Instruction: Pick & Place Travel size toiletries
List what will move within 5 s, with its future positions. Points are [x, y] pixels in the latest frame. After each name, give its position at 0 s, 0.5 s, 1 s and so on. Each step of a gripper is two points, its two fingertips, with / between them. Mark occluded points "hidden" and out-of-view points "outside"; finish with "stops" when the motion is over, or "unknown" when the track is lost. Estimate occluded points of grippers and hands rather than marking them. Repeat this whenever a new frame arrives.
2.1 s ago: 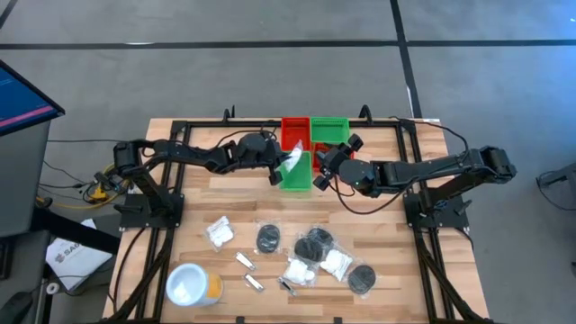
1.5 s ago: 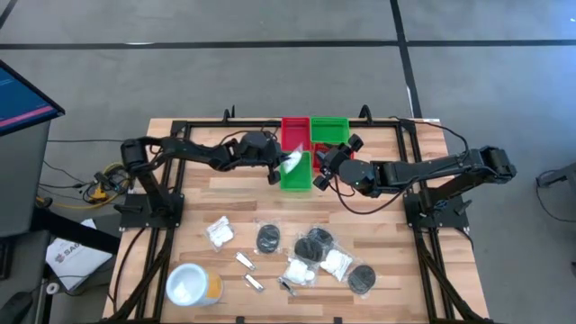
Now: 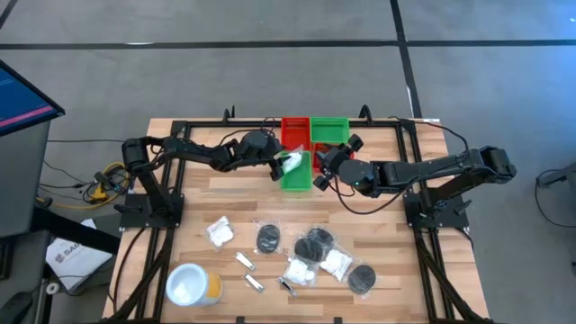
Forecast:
robot's left gripper: [286, 148]/[290, 157] [285, 146]/[289, 155] [285, 164]/[287, 173] [283, 187]/[284, 197] [275, 204]/[276, 213] [262, 213]/[263, 223] [256, 218]/[257, 227] [254, 222]/[255, 230] [256, 226]/[257, 234] [257, 228]/[257, 234] [256, 231]/[256, 231]

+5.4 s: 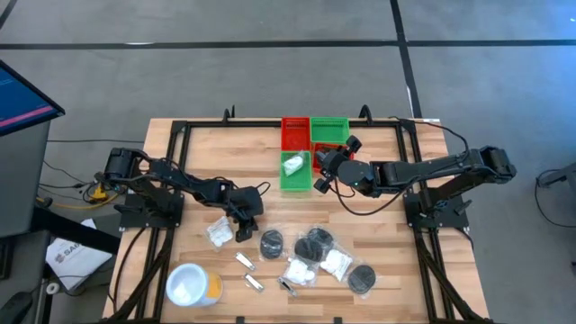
bagged black round pad: [272, 243] [275, 237] [260, 214] [270, 210] [279, 192] [277, 174] [278, 165] stops
robot's left gripper: [257, 231]/[257, 231] [262, 223]/[262, 223] [263, 213]/[263, 213] [270, 203]/[270, 203] [275, 183]/[275, 183] [274, 163]/[274, 163] [273, 154]/[273, 154] stops
robot's right gripper: [315, 155]/[320, 148] [315, 155]/[321, 148] [315, 155]/[321, 148] [315, 156]/[320, 149] [311, 162]/[315, 155] [304, 169]/[308, 161] [299, 169]/[303, 162] [291, 172]/[294, 164] [290, 168]/[293, 160] [285, 170]/[288, 162] [271, 170]/[274, 162]

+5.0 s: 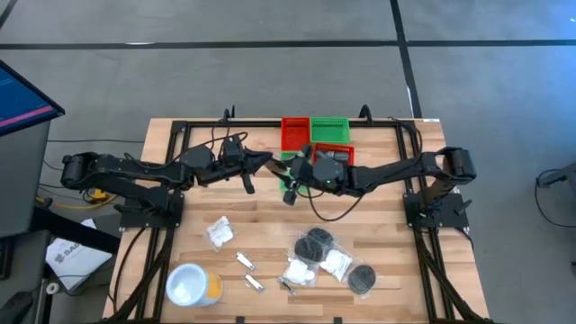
bagged black round pad: [278, 166] [279, 166] [279, 166] [278, 166] [285, 153] [295, 141] [306, 131] [318, 125] [330, 121] [334, 119] [335, 119]
robot's right gripper: [271, 170]/[274, 162] [272, 167]/[274, 164] [273, 167]/[274, 166] [275, 165]/[275, 164] [288, 157]/[289, 156] [301, 144]/[301, 144] [311, 137]/[312, 136] [323, 130]/[323, 129] [333, 125]/[334, 124] [337, 123]/[338, 122] [338, 123]/[339, 122]

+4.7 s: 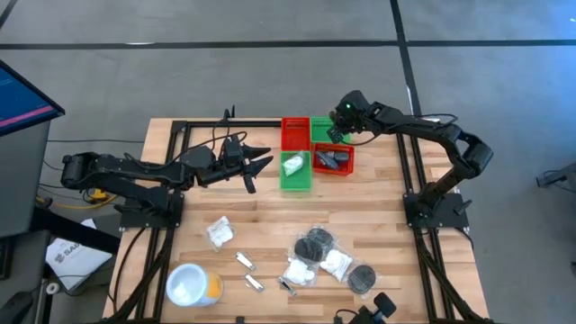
bagged black round pad: [335, 119] [335, 119] [334, 119] [329, 124] [325, 130] stops
robot's left gripper: [271, 150]/[274, 156] [271, 150]/[274, 156] [271, 150]/[274, 156] [271, 150]/[274, 156] [271, 150]/[274, 156] [271, 150]/[274, 156] [271, 151]/[274, 157] [273, 156]/[275, 163] [277, 182]/[277, 190] [285, 211]/[284, 218] [288, 234]/[286, 241]
robot's right gripper: [338, 123]/[339, 122] [337, 123]/[339, 122] [336, 122]/[339, 120] [335, 122]/[340, 118] [330, 126]/[338, 120] [326, 131]/[333, 125] [318, 142]/[323, 136] [317, 165]/[320, 158] [317, 193]/[319, 185] [319, 211]/[319, 203] [321, 221]/[321, 212]

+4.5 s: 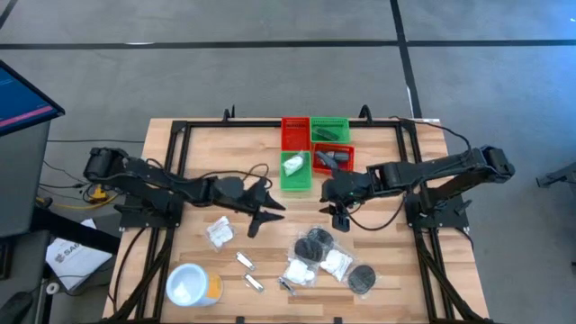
bag of white cotton balls: [300, 272] [300, 272] [300, 272] [300, 272] [300, 272] [300, 273] [299, 274] [299, 273] [299, 263] [301, 231] [301, 212]
robot's left gripper: [285, 211]/[284, 218] [288, 234]/[286, 241] [288, 245]/[287, 251] [292, 250]/[291, 256] [294, 252]/[293, 258] [294, 255]/[293, 261] [293, 256]/[293, 260] [292, 258]/[292, 259] [293, 251]/[293, 251] [293, 224]/[293, 224] [295, 206]/[295, 206]

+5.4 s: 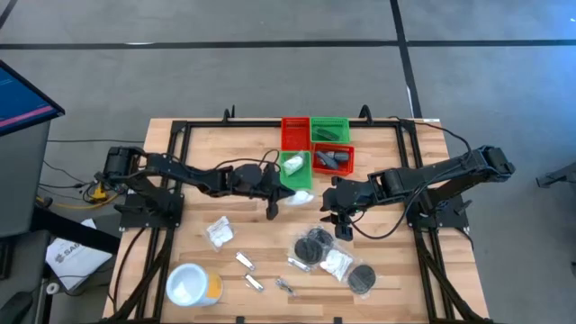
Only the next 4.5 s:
bag of white cotton balls: [299, 198] [297, 179] [297, 176] [296, 169] stops
robot's left gripper: [295, 192]/[295, 192] [292, 173]/[292, 173] [291, 171]/[291, 171] [289, 165]/[289, 165] [289, 163]/[289, 163] [289, 164]/[289, 164] [287, 158]/[288, 162] [283, 150]/[287, 158] [279, 166]/[283, 175] [284, 199]/[284, 209]

